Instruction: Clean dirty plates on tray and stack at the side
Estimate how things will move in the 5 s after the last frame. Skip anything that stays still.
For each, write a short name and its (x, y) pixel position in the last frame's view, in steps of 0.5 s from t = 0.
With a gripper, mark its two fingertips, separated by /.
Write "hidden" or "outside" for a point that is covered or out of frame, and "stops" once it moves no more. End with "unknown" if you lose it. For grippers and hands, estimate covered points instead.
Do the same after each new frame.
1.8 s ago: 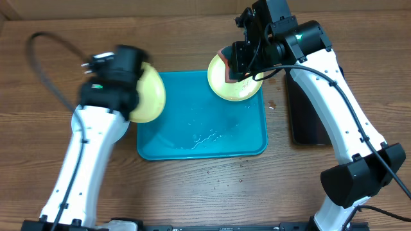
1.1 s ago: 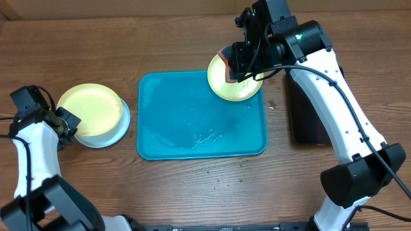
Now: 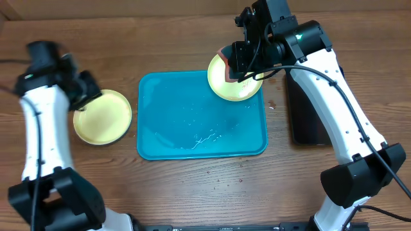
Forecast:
yellow plate: (235, 74) (235, 74) (235, 74) (235, 76) (219, 91) (204, 107) (202, 110) (201, 111) (202, 111) (207, 110) (207, 110)
red and green sponge: (228, 64) (256, 63) (256, 65) (256, 65) (243, 74) (230, 85) (223, 99) (216, 109) (205, 115) (204, 120) (222, 108)
robot's left gripper: (94, 96)/(106, 89) (182, 75)/(195, 72) (201, 79)/(213, 76) (208, 78)/(208, 78) (196, 92)/(196, 92) (176, 105)/(176, 105) (174, 114)/(175, 114) (174, 113)/(174, 113) (176, 112)/(176, 112) (180, 112)/(180, 112) (179, 112)/(180, 112)
robot's right gripper: (232, 65)/(232, 65) (257, 65)/(257, 65) (257, 66)/(257, 66) (256, 66)/(257, 66) (254, 68)/(254, 68) (227, 87)/(227, 87) (220, 97)/(220, 97) (215, 108)/(215, 108) (192, 119)/(192, 119) (209, 117)/(209, 117) (222, 106)/(222, 106)

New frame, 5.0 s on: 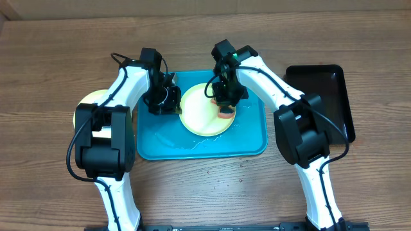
yellow plate: (207, 110) (204, 111) (203, 110) (202, 110) (200, 111) (184, 98) (184, 90) (178, 77) (173, 67) (180, 94) (132, 97)
red and green sponge: (223, 107) (205, 119) (213, 112) (208, 107) (205, 119) (231, 79) (263, 64) stops
robot's left gripper: (180, 112)/(180, 112) (175, 114)/(175, 114) (175, 114)/(175, 114) (175, 114)/(175, 114) (174, 113)/(174, 113) (158, 98)/(158, 98) (156, 85)/(156, 85) (158, 76)/(158, 76) (158, 69)/(158, 69) (156, 87)/(157, 87) (91, 97)/(91, 97)
robot's right gripper: (224, 106)/(224, 106) (188, 126)/(188, 126) (222, 111)/(222, 111) (206, 100)/(206, 100) (200, 126)/(200, 126) (229, 79)/(229, 79) (263, 64)/(263, 64) stops

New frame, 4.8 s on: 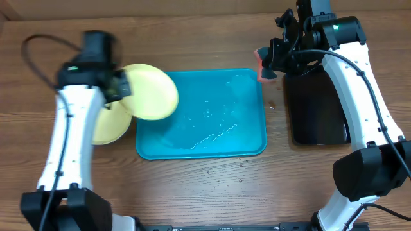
yellow plate: (148, 92) (100, 108) (101, 112) (103, 115) stops
red and green sponge: (265, 65) (265, 65) (273, 66) (281, 68) (308, 80) (306, 89) (308, 97) (310, 101) stops
robot's left gripper: (116, 93)/(116, 93) (74, 122)/(74, 122) (78, 129)/(81, 126) (70, 112)/(78, 107) (134, 91)/(143, 90) (156, 96)/(159, 96) (152, 98)/(163, 96) (143, 100)/(173, 94) stops
robot's right gripper: (264, 66)/(264, 66) (264, 66)/(264, 66) (265, 66)/(265, 66) (275, 67)/(275, 67) (317, 74)/(317, 74) (309, 87)/(309, 87) (314, 95)/(316, 96) (313, 104)/(322, 103) (315, 69)/(352, 67) (322, 94)/(364, 89) (317, 87)/(358, 78)

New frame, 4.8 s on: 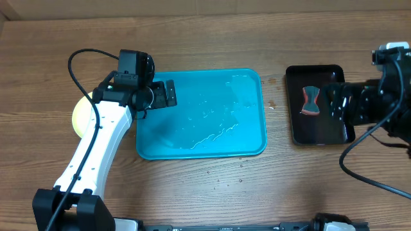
robot's left gripper: (142, 100)/(172, 94) (142, 100)/(172, 94) (142, 99)/(172, 94) (142, 99)/(172, 94) (142, 99)/(172, 94) (142, 99)/(172, 94) (134, 105)/(166, 99) (124, 106)/(160, 110) (121, 131)/(156, 136) stops
robot's right gripper: (321, 88)/(363, 82) (298, 119)/(337, 104) (284, 140)/(318, 126) stops

